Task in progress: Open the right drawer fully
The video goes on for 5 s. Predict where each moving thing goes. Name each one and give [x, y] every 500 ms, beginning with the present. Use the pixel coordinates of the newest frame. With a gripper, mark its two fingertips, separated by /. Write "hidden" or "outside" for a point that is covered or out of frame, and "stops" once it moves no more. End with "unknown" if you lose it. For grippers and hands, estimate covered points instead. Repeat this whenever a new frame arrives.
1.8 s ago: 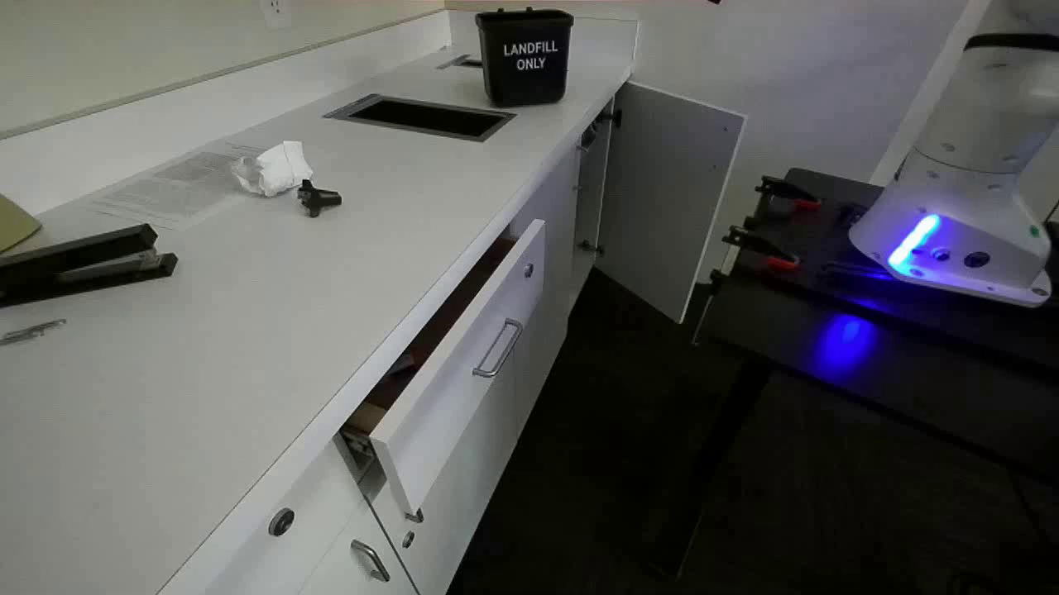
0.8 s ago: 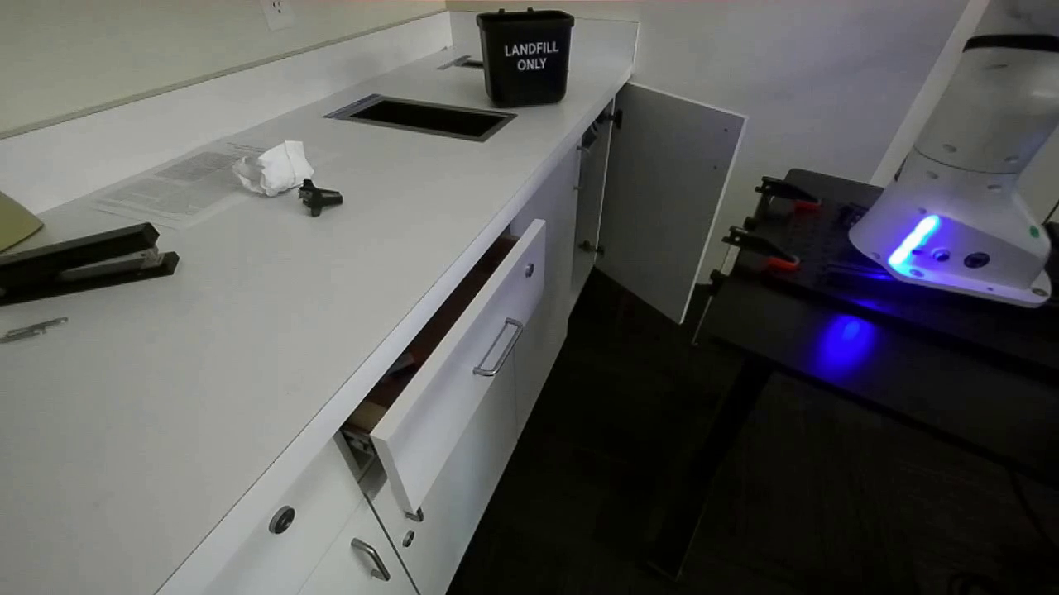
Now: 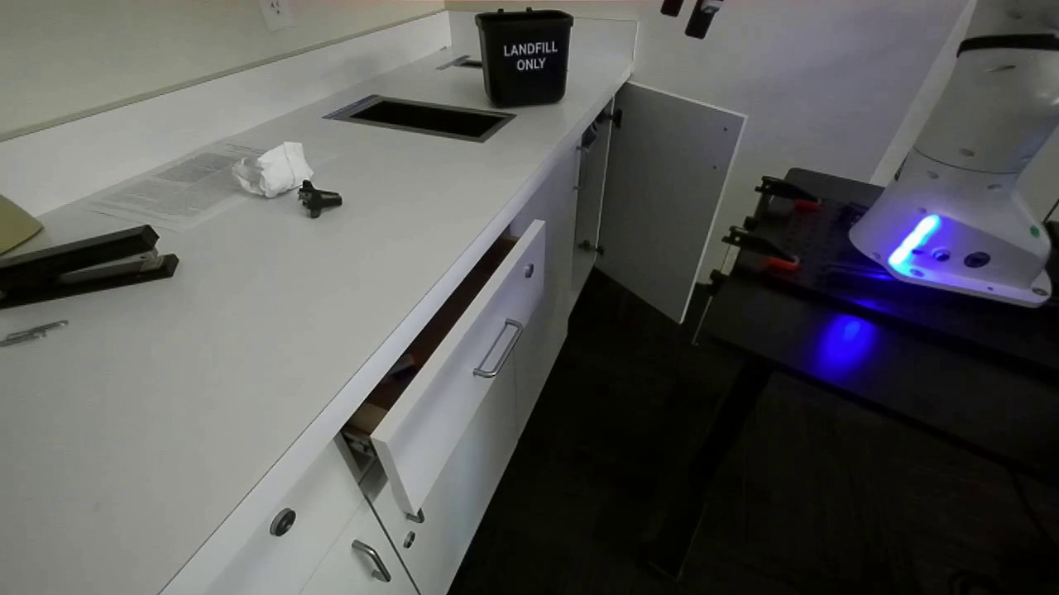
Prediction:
gripper: [666, 14]/[691, 35] [665, 16]/[691, 37] [649, 65]/[699, 112] [638, 143]/[701, 201] [639, 144]/[702, 203] [657, 165]/[708, 238] [642, 164]/[669, 241] [635, 173]/[663, 248] [611, 210]/[629, 280] [577, 307]/[586, 367] [568, 325]/[576, 384]

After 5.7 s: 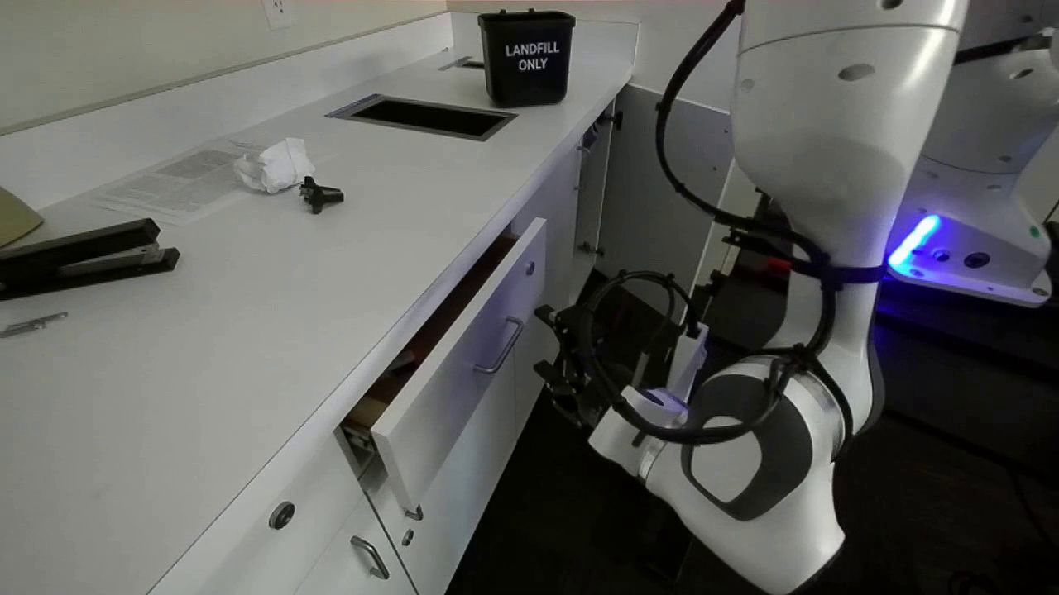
white drawer with metal handle: [453, 354] [453, 354] [453, 354] [453, 354] [453, 354] [463, 358] [486, 370] [511, 383] [530, 394] stops
orange and white glue stick: [394, 365] [394, 365] [394, 365] [394, 365] [394, 365] [402, 370] [450, 390] [504, 409] [551, 429] [572, 446] [581, 453]
gripper: [540, 314]/[541, 365] [523, 322]/[523, 371] [512, 322]/[512, 367] [505, 339]/[505, 358] [505, 352]/[505, 357] [518, 357]/[519, 362] [572, 373]/[572, 378] [630, 391]/[629, 396] [682, 407]/[680, 412] [705, 391]/[693, 422] [765, 316]/[745, 385]

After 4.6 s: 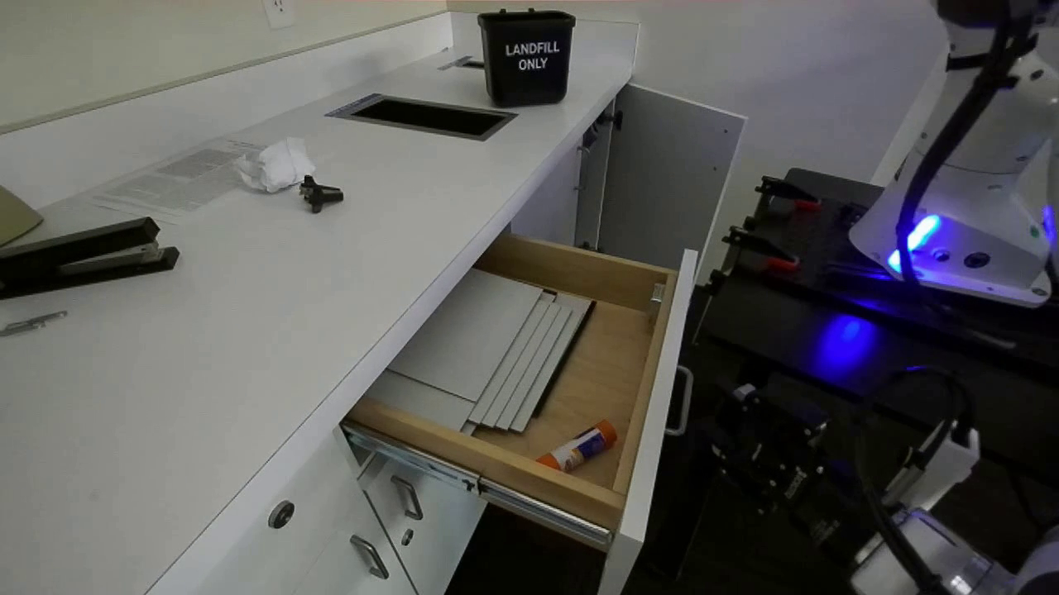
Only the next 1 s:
gripper: [717, 382]/[704, 421] [767, 295]/[748, 369] [713, 206]/[704, 292]

